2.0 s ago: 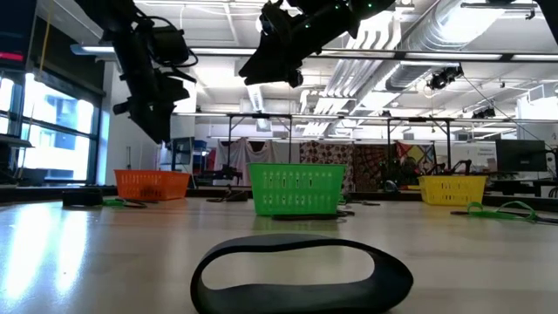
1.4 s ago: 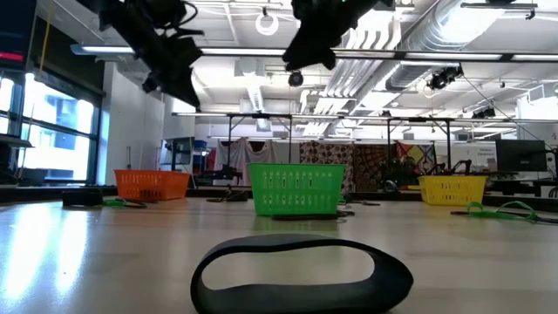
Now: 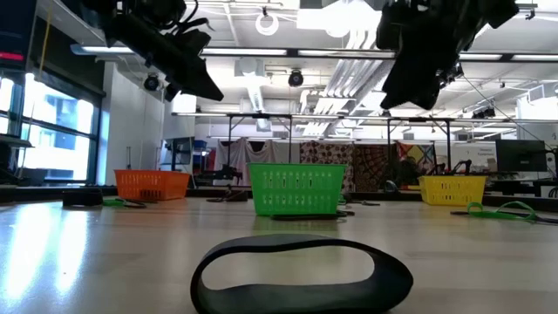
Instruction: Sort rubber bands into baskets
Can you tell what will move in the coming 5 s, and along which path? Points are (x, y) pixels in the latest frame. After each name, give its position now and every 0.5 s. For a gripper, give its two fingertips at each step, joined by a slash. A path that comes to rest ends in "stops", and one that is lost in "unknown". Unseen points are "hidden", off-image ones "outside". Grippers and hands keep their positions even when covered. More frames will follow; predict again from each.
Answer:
thin black rubber band: (312, 215) (312, 215) (314, 215) (316, 215) (334, 203) (374, 173) (415, 143) (444, 129) (455, 140) (456, 156) (451, 169)
robot's left gripper: (223, 99)/(223, 99) (223, 99)/(223, 99) (223, 99)/(223, 99) (223, 100)/(223, 100) (223, 99)/(223, 99) (226, 95)/(226, 95) (228, 91)/(228, 91) stops
robot's right gripper: (382, 98)/(382, 110) (357, 156)/(357, 166) (356, 212)/(351, 211) (357, 222)/(355, 222) (398, 195)/(398, 195) (421, 112)/(421, 112) (423, 101)/(423, 101) (448, 95)/(448, 95) (462, 99)/(462, 99) (461, 123)/(461, 123) (463, 152)/(463, 152)

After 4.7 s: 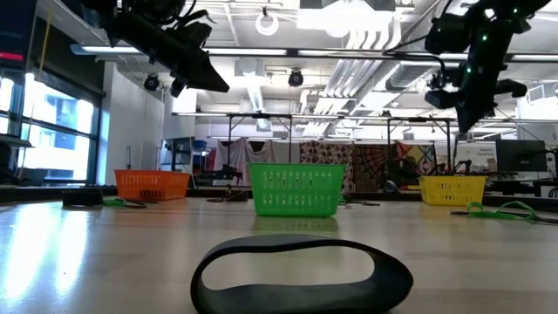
thin black rubber band: (454, 165) (449, 171) (444, 178) (442, 183) (444, 186) (447, 186) (447, 186) (447, 185) (447, 188) hidden hidden
robot's right gripper: (463, 133)/(463, 133) (455, 151)/(455, 151) (451, 172)/(451, 172) (445, 175)/(445, 175) (443, 184)/(443, 184) (460, 189)/(460, 189) (439, 184)/(439, 184) (437, 181)/(437, 181) (440, 179)/(449, 180) (413, 133)/(421, 133) (365, 108)/(365, 108)

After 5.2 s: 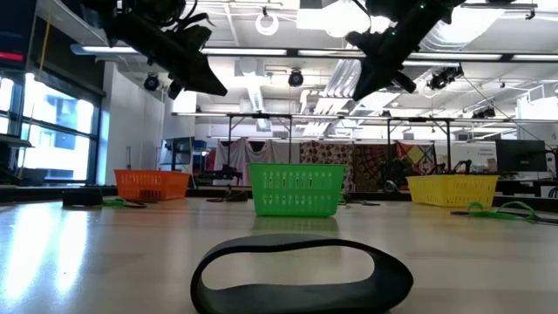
green rubber band: (335, 201) (335, 201) (335, 201) (335, 201) (335, 201) (335, 201) (329, 184) (323, 162) (303, 133) (300, 124) (303, 138)
robot's left gripper: (227, 93)/(227, 93) (227, 93)/(227, 93) (227, 94)/(227, 94) (227, 94)/(227, 94) (227, 94)/(227, 94) (227, 94)/(227, 94) (226, 96)/(226, 96) (223, 98)/(223, 98) stops
robot's right gripper: (352, 100)/(353, 101) (334, 119)/(342, 124) (340, 151)/(355, 155) (345, 165)/(360, 169) (341, 179)/(356, 182) (336, 190)/(351, 193) (338, 199)/(346, 200) (330, 174)/(330, 174) (299, 120)/(299, 120) (305, 107)/(305, 107) (300, 128)/(300, 128)

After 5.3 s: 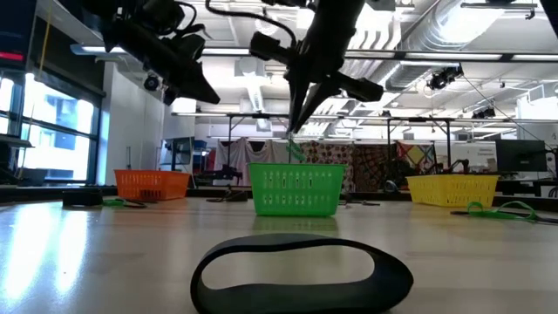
green rubber band: (296, 150) (298, 181) hidden hidden hidden hidden hidden hidden hidden hidden hidden
robot's left gripper: (219, 102)/(219, 102) (218, 103)/(218, 103) (219, 102)/(219, 102) (219, 101)/(219, 101) (220, 100)/(220, 100) (220, 96)/(220, 96) (220, 95)/(220, 95) (201, 94)/(201, 94) (128, 58)/(128, 58) outside outside
robot's right gripper: (295, 134)/(295, 134) (299, 169)/(299, 169) (290, 185)/(290, 186) (279, 178)/(298, 182) (285, 118)/(288, 119) (314, 83)/(314, 83) (406, 85)/(406, 85) (467, 97)/(467, 97) stops

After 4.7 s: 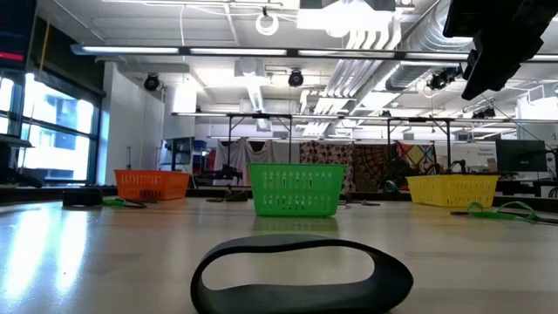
thin black rubber band: hidden hidden hidden hidden hidden hidden hidden (338, 28) (341, 34) (346, 37) (354, 43)
robot's right gripper: (468, 99)/(468, 99) (468, 99)/(468, 99) (468, 99)/(468, 99) (468, 100)/(468, 100) (467, 100)/(467, 100) (465, 100)/(465, 100) (446, 85)/(446, 85) (397, 26)/(397, 27) (378, 6)/(377, 22) (354, 20)/(354, 34) (342, 35)/(342, 36)

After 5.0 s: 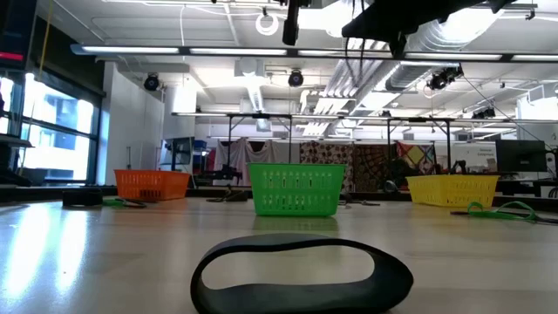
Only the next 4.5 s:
thin black rubber band: (354, 43) (367, 58) (379, 73) (406, 105) (433, 136) (438, 161) (443, 171) (450, 176) hidden hidden
robot's left gripper: outside outside (349, 5)/outside (343, 19)/(348, 7) (341, 26)/(347, 15) (326, 60)/(333, 51) (310, 82)/(317, 74) stops
robot's right gripper: (342, 35)/(342, 36) (351, 32)/(351, 32) (368, 47)/(368, 47) (418, 89)/(418, 89) (442, 111)/(442, 111) (442, 138)/(442, 138) (442, 154)/(442, 154) (449, 159)/(449, 159) (450, 174)/(450, 174) (448, 174)/(448, 174)

